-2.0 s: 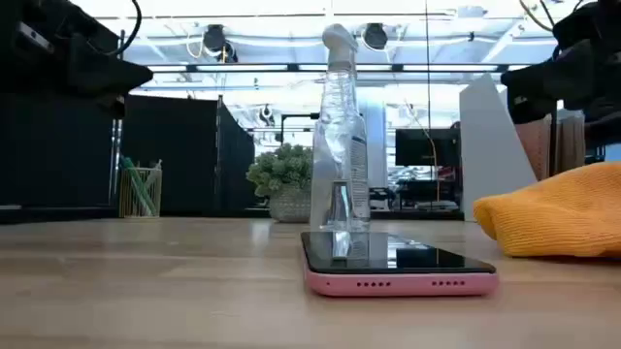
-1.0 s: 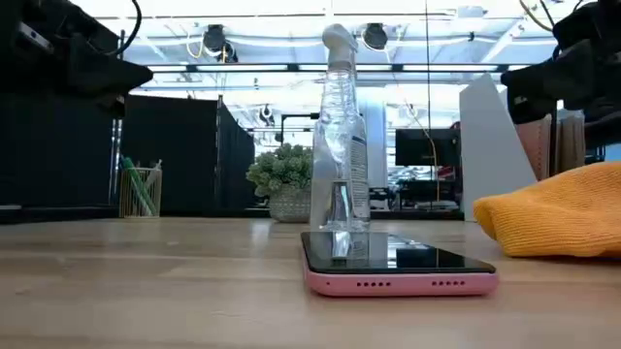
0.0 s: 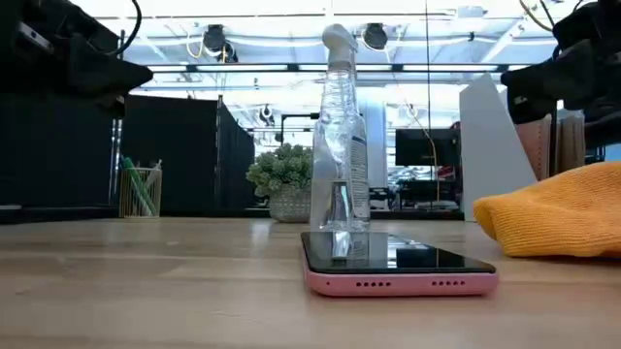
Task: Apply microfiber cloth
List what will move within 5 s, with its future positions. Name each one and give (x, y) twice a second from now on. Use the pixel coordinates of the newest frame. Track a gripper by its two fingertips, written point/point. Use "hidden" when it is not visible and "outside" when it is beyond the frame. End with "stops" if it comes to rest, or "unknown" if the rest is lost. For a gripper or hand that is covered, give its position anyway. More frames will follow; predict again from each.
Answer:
pink smartphone: (390, 261) (390, 261) (390, 261) (390, 261) (390, 261) (390, 261) (390, 261) (390, 261) (394, 258) (415, 244) (437, 230)
orange microfiber cloth: (563, 214) (563, 214) (563, 214) (563, 214) (563, 214) (564, 218) (567, 223) (572, 232) (572, 232) (568, 231) (565, 231)
left gripper: (152, 75)/(122, 115) (153, 75)/(123, 115) (153, 75)/(123, 115) (149, 68)/(116, 129) (179, 79)/(124, 125) (208, 137)/(129, 179) (240, 191)/(137, 226) (277, 225)/(176, 242) (277, 252)/(265, 243) (306, 254)/(290, 243) (335, 256)/(315, 244)
right gripper: (502, 79)/(514, 121) (502, 79)/(514, 121) (502, 79)/(514, 121) (490, 33)/(518, 109) (419, 27)/(474, 87) (414, 117)/(456, 166) (410, 194)/(442, 234) (413, 218)/(446, 253) (411, 218)/(442, 252) (388, 212)/(430, 246) (365, 206)/(417, 240)

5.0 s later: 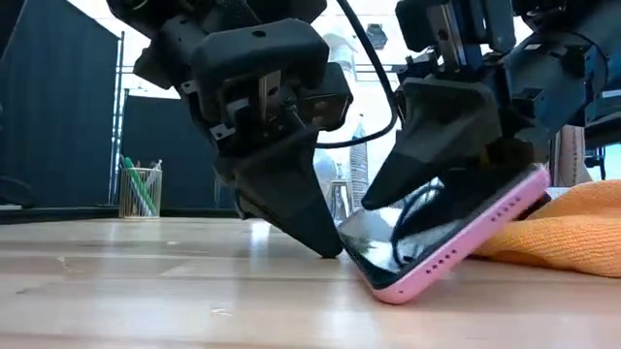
pink smartphone: (437, 230) (433, 205) (429, 179) (425, 154) (389, 161) (389, 130) (395, 84) (396, 76) (396, 71) (397, 71) (392, 65)
clear spray bottle: (340, 141) (340, 141) (340, 141) (340, 141) (338, 140) (340, 137) (340, 137) (340, 137) (350, 134) stops
orange microfiber cloth: (565, 231) (558, 228) (550, 225) (543, 222) stops
left gripper: (335, 256)/(315, 244) (313, 227)/(297, 217) (292, 198)/(278, 189) (271, 169)/(260, 162) (294, 168)/(283, 164) (290, 112)/(276, 108) (301, 56)/(302, 74) (314, 38)/(319, 66) (332, 42)/(331, 69) (332, 31)/(331, 61) (343, 30)/(337, 59)
right gripper: (365, 206)/(417, 240) (380, 193)/(419, 218) (396, 180)/(421, 195) (411, 167)/(423, 173) (380, 162)/(391, 169) (378, 131)/(389, 137) (385, 81)/(394, 87) (383, 75)/(393, 80) (382, 71)/(392, 77) (384, 69)/(394, 76) (378, 61)/(388, 68)

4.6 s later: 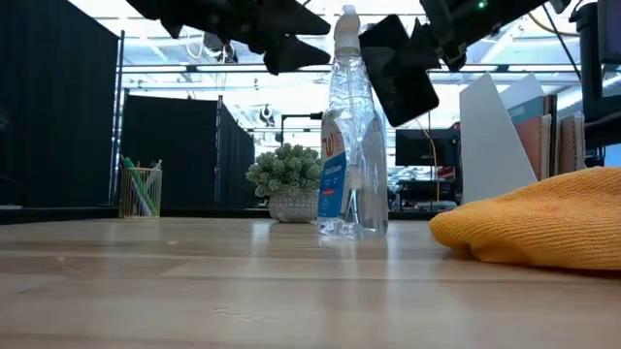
pink smartphone: (398, 71) (391, 63) (384, 55) (377, 56) (370, 57) (385, 60) (427, 73) (437, 82) (377, 134) (314, 206) (279, 259)
clear spray bottle: (352, 134) (354, 134) (355, 134) (359, 133) (359, 133) (350, 134) (326, 136) (316, 137) stops
left gripper: (331, 28)/(331, 59) (345, 31)/(338, 59) (360, 34)/(345, 58) (368, 38)/(350, 61) (369, 37)/(351, 57) (354, 34)/(338, 51) (309, 22)/(303, 40) (272, 23)/(241, 34) (246, 31)/(192, 37) (218, 78)/(192, 83) (203, 141)/(215, 143)
right gripper: (384, 69)/(394, 76) (377, 60)/(387, 66) (370, 50)/(379, 57) (367, 50)/(376, 57) (367, 49)/(373, 57) (381, 54)/(388, 61) (415, 72)/(431, 71) (414, 78)/(438, 80) (349, 129)/(385, 126) (302, 185)/(362, 163) (320, 199)/(385, 156)

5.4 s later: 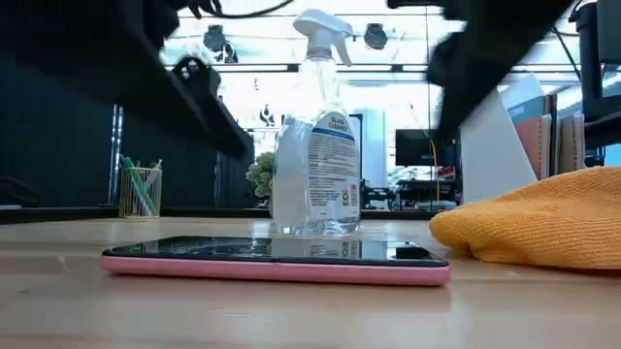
pink smartphone: (279, 259) (279, 259) (284, 260) (293, 261) (299, 261) (303, 261) (307, 260) (310, 260) (312, 260) stops
orange microfiber cloth: (543, 222) (543, 222) (540, 240) (410, 207) (252, 171) (291, 207) (288, 185) (299, 174) (330, 179) (361, 183) (391, 204)
left gripper: (237, 155)/(248, 150) (209, 194)/(236, 194) (158, 225)/(206, 220) (173, 249)/(200, 239) (182, 249)/(205, 239) (185, 249)/(207, 239) (188, 249)/(210, 239) (191, 249)/(212, 238) (192, 249)/(214, 238) stops
right gripper: (441, 139)/(433, 82) (565, 184)/(533, 178) (585, 239)/(557, 232) (427, 195)/(425, 193) (221, 164)/(249, 166) (244, 223)/(271, 220) (243, 182)/(270, 183) (254, 156)/(280, 159) (282, 155)/(306, 156) (310, 153)/(332, 154) (338, 186)/(360, 184)

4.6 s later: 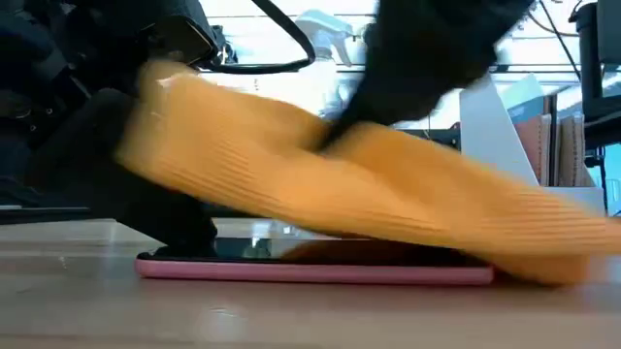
pink smartphone: (314, 260) (315, 258) (316, 256) (316, 256) (312, 256) (299, 256) (284, 258) (285, 266) (286, 268) (289, 268) (296, 269)
orange microfiber cloth: (367, 184) (397, 208) (427, 233) (556, 216) (597, 197) (596, 220) (594, 226) stops
left gripper: (194, 249)/(215, 238) (196, 249)/(217, 238) (199, 248)/(219, 237) (199, 248)/(219, 237) (193, 234)/(215, 226) (185, 223)/(208, 219) (186, 246)/(208, 239) (202, 239)/(217, 233) (233, 201)/(249, 194) (233, 209)/(249, 202) (223, 240)/(241, 233)
right gripper: (315, 153)/(338, 153) (344, 194)/(365, 192) (373, 236)/(393, 231) (537, 248)/(520, 233) outside outside (448, 279)/(437, 269) (333, 242)/(340, 235) (304, 177)/(313, 171) (369, 165)/(362, 155) (390, 264)/(375, 250)

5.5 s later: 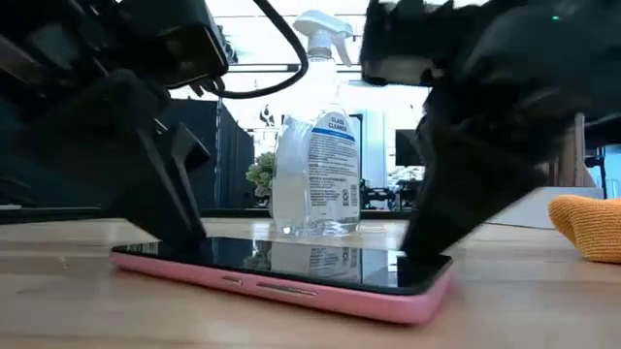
pink smartphone: (293, 274) (293, 276) (293, 276) (296, 276) (300, 277) (310, 279) (321, 281) (320, 281) (307, 277) (314, 275) (314, 275)
orange microfiber cloth: (594, 228) (594, 228) (596, 226) (585, 209) (501, 164) (461, 182) (420, 200) (383, 216) (417, 198) (490, 165) (364, 215)
left gripper: (185, 246)/(204, 238) (185, 246)/(205, 238) (186, 246)/(205, 238) (187, 246)/(207, 238) (193, 242)/(213, 234) (197, 223)/(219, 216) (201, 204)/(224, 198) (206, 207)/(230, 202) (223, 245)/(245, 238) (244, 249)/(264, 239) (244, 249)/(264, 239)
right gripper: (417, 260)/(404, 250) (506, 140)/(498, 132) outside outside (567, 129)/(554, 117) (489, 170)/(486, 160) (411, 210)/(418, 203) (340, 241)/(355, 237) (403, 193)/(408, 186) (539, 118)/(526, 105) (325, 242)/(310, 230)

